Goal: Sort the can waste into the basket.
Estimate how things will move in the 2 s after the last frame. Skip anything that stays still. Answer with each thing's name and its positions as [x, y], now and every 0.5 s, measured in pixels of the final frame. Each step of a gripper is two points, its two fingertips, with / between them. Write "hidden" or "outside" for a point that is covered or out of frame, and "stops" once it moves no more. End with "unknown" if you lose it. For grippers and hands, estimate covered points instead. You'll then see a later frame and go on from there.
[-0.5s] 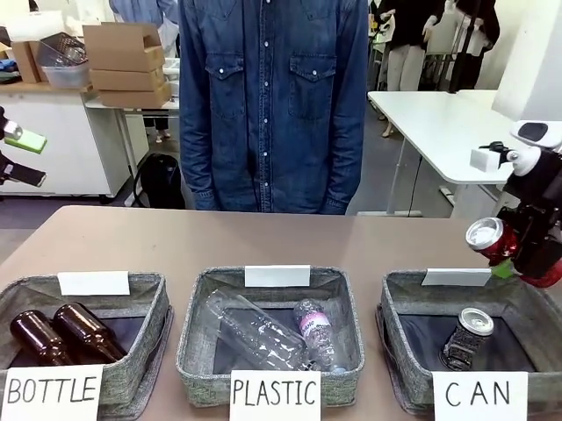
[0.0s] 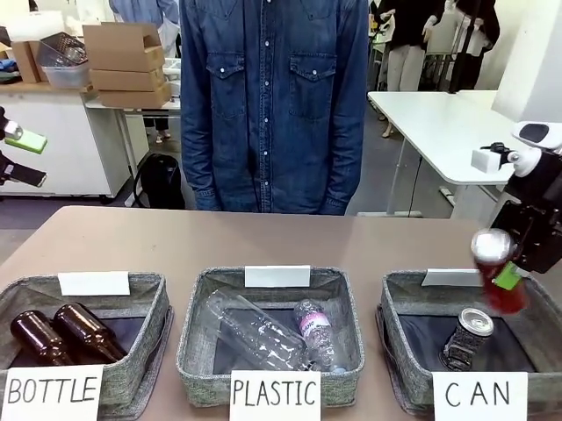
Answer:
crushed red can: [498, 271] [467, 299] [451, 332] stops
crushed black can: [466, 339] [470, 343] [487, 342] stops
robot's right gripper: [487, 259]/[508, 285] [488, 257]/[509, 283] [487, 255]/[507, 280] [478, 255]/[499, 265] [432, 176]/[454, 128]

